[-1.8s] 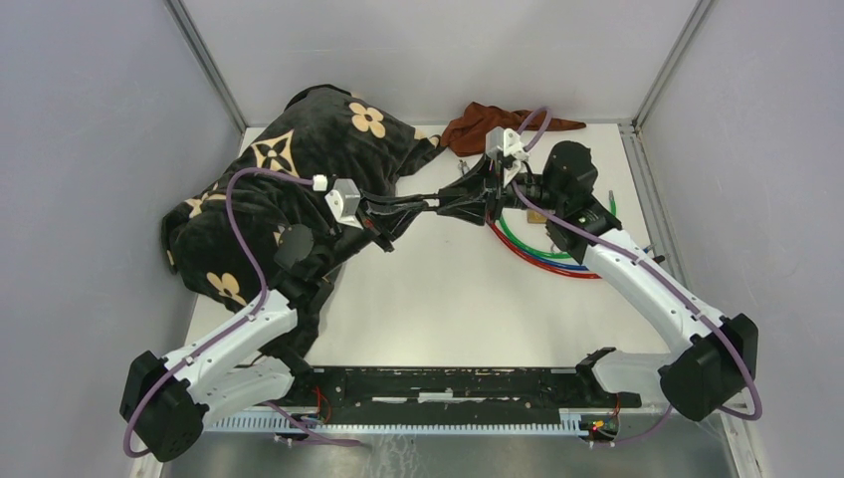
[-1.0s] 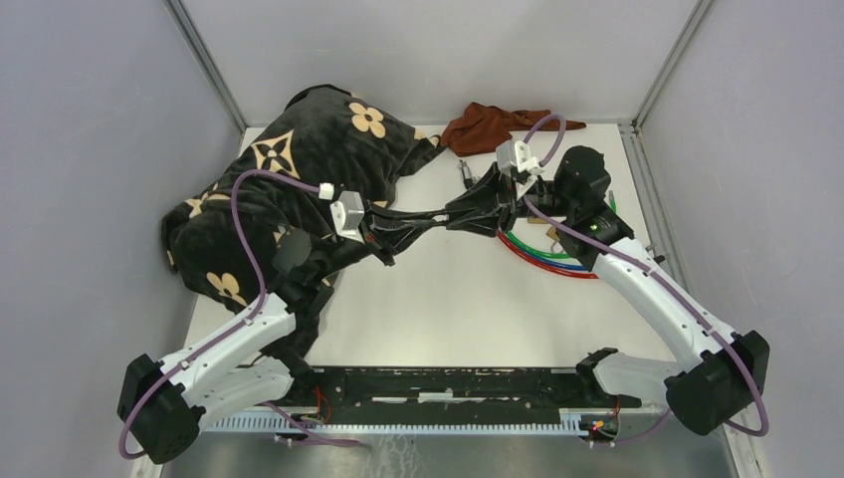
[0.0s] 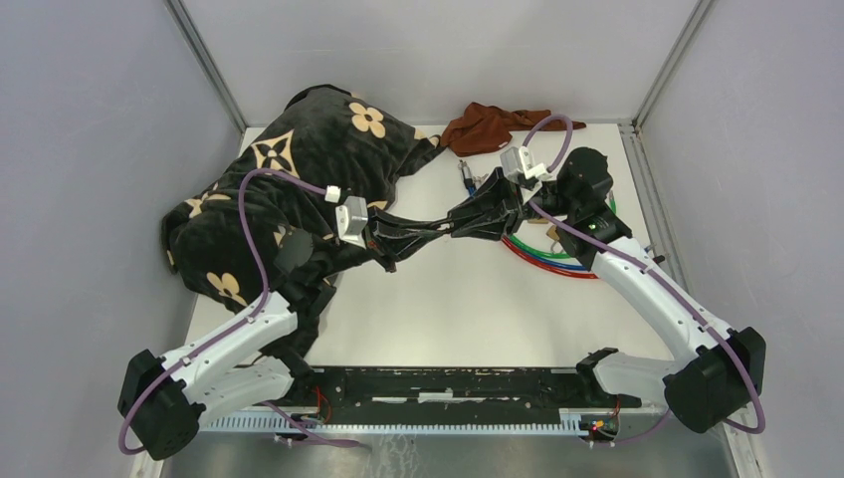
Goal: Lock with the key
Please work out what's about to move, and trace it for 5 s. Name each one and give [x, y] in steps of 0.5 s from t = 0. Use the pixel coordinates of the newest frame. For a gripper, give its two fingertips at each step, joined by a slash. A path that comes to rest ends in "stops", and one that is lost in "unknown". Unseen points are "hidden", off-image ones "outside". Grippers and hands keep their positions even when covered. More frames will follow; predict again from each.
black padlock: [443, 226] [443, 214] [447, 204] [451, 215] [451, 225] [451, 227] [448, 237] [444, 249] [438, 269] [438, 287] [436, 300]
robot's left gripper: [448, 236]/[448, 236] [450, 226]/[450, 226] [452, 204]/[452, 204] [457, 219]/[457, 219] [461, 237]/[461, 237] [461, 237]/[461, 237] [463, 236]/[463, 236] [453, 253]/[453, 253] [437, 277]/[437, 277] [427, 300]/[427, 300] [425, 304]/[425, 304]
robot's right gripper: [446, 232]/[443, 217] [445, 224]/[443, 209] [445, 207]/[446, 192] [451, 219]/[450, 204] [453, 232]/[450, 216] [452, 232]/[448, 217] [449, 231]/[446, 215] [445, 250]/[443, 234] [437, 282]/[434, 257] [458, 298]/[456, 259] [460, 302]/[459, 286]

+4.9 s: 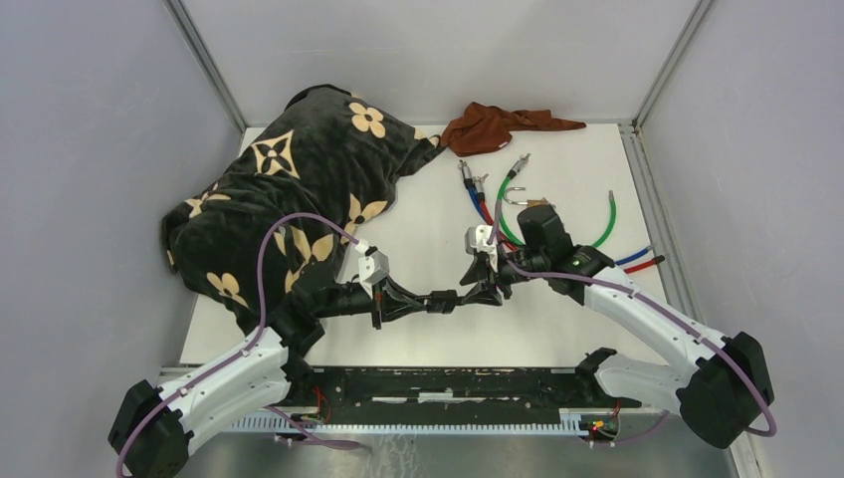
black padlock: [438, 302] [426, 287] [418, 277] [401, 290] stops
black-headed key: [460, 301] [482, 285] [495, 267] [478, 266] [450, 280] [434, 289] [426, 294] [418, 300] stops
robot's left gripper: [425, 304]/[425, 304] [423, 302]/[423, 302] [397, 270]/[397, 270] [392, 282]/[392, 284] [411, 297]/[415, 321] [367, 238]/[396, 258] [362, 244]/[389, 259] [358, 243]/[385, 259] [363, 248]/[391, 261] stops
robot's right gripper: [461, 301]/[460, 284] [457, 300]/[457, 300] [500, 268]/[500, 268] [478, 267]/[478, 267] [451, 284]/[451, 284] [425, 295]/[425, 295] [415, 293]/[435, 298] [474, 239]/[509, 230] [525, 209]/[556, 205] [530, 212]/[556, 209] [531, 216]/[553, 216]

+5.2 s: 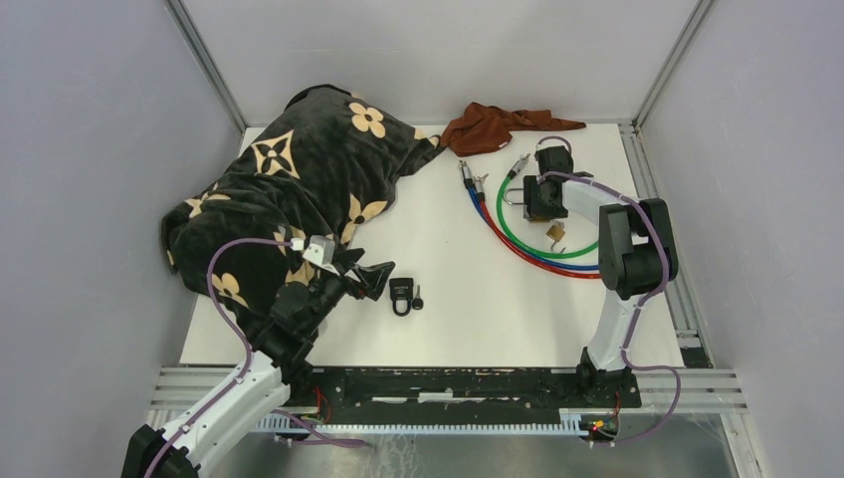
large brass padlock: [531, 206] [531, 207] [520, 222] [512, 236] [509, 242] [489, 252] [462, 267] [432, 278] [418, 279] stops
silver keys: hidden hidden hidden hidden hidden hidden [487, 270] [459, 273] [447, 272] hidden hidden
robot's left gripper: [365, 250]/[392, 261] [377, 258]/[401, 272] [453, 233]/[463, 269] [488, 220]/[491, 252] [490, 236]/[490, 237] [478, 251]/[479, 251] [454, 273]/[454, 274] [416, 288]/[416, 289] [410, 288]/[410, 288] [408, 292]/[409, 293] [408, 295]/[409, 296]
robot's right gripper: [531, 216]/[552, 216] [531, 219]/[549, 218] [521, 232]/[538, 231] [511, 246]/[527, 246] [507, 249]/[522, 247] [494, 241]/[519, 234] [485, 257]/[495, 223] [455, 306]/[452, 262] [425, 301]/[422, 269] [418, 299]/[416, 279] [416, 299]/[414, 281]

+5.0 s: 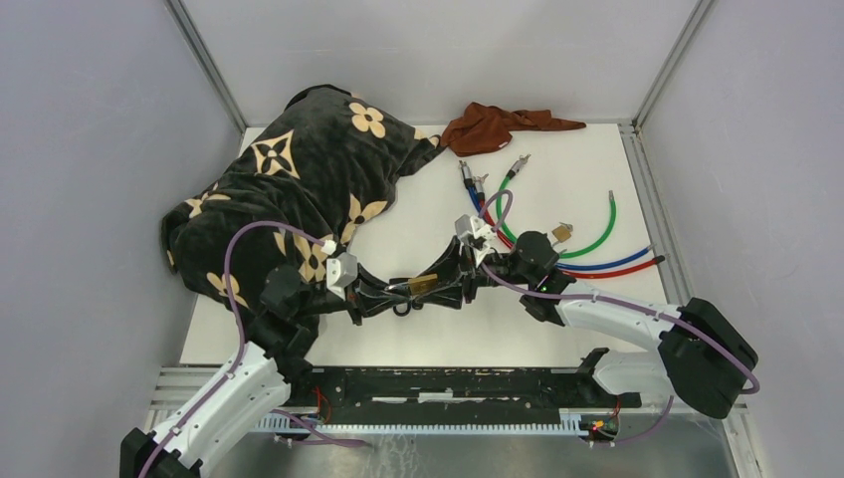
large brass padlock: [417, 284] [418, 281] [430, 275] [428, 275] [427, 271] [423, 265] [420, 258] [417, 250] [419, 260] [418, 264] [417, 266]
robot's left gripper: [408, 295]/[408, 296] [405, 283]/[408, 304] [398, 274]/[401, 291] [400, 280]/[400, 280] [401, 278]/[401, 278] [402, 272]/[402, 272] [403, 257]/[403, 257] [418, 272]/[418, 272] [415, 283]/[415, 283] stops
robot's right gripper: [415, 297]/[414, 282] [416, 288]/[416, 282] [427, 280]/[426, 274] [425, 283]/[424, 277] [422, 279]/[421, 273] [417, 274]/[417, 267] [413, 262]/[412, 256] [406, 255]/[405, 248] [411, 267]/[411, 260] [415, 269]/[416, 262] [416, 275]/[417, 268]

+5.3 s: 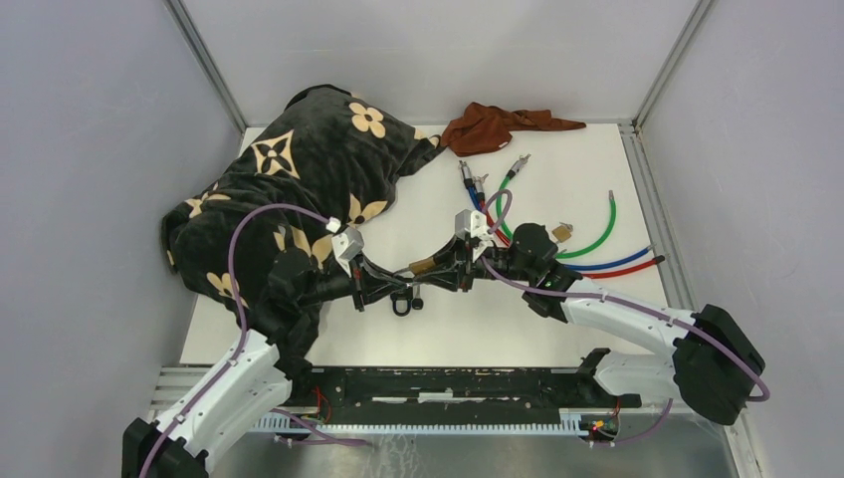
large brass padlock: [417, 268] [413, 267] [410, 269] [424, 273] [429, 273] [428, 274] [428, 276] stops
robot's left gripper: [407, 283]/[407, 283] [404, 280]/[404, 280] [399, 280]/[399, 280] [407, 281]/[407, 281] [411, 289]/[411, 289] [413, 291]/[413, 291] [413, 291]/[413, 291] [409, 277]/[410, 282] [409, 279]/[411, 294] stops

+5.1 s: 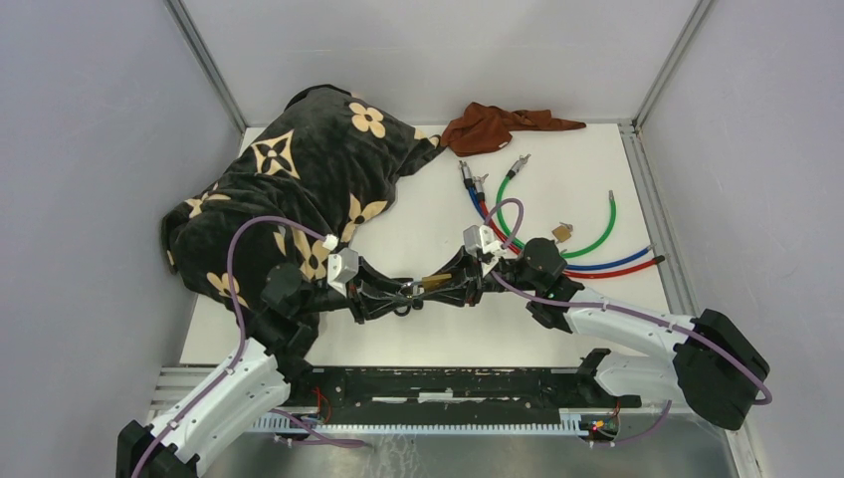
large brass padlock: [429, 283] [426, 289] [426, 292] [426, 294] [415, 285] [404, 266] [419, 276] [439, 292] stops
silver keys: hidden [452, 289] [452, 292] [450, 294] [477, 273] [490, 275] [492, 279] [492, 282] [487, 288] [479, 298] [472, 305]
robot's left gripper: [412, 290]/[413, 298] [411, 293]/[411, 293] [409, 297]/[409, 297] [409, 299]/[409, 299] [402, 290]/[402, 290] [389, 266]/[389, 266] [436, 281]/[436, 281] [449, 303]/[452, 308] [449, 306]/[463, 328] [441, 279]/[461, 305] [389, 265]/[413, 281]
robot's right gripper: [418, 293]/[418, 286] [423, 309]/[420, 268] [451, 301]/[451, 279] [447, 295]/[446, 290] [478, 272]/[478, 272] [495, 269]/[495, 269] [496, 275]/[496, 275] [495, 280]/[495, 280] [488, 289]/[488, 289] [471, 300]/[471, 300] [468, 279]/[481, 279]

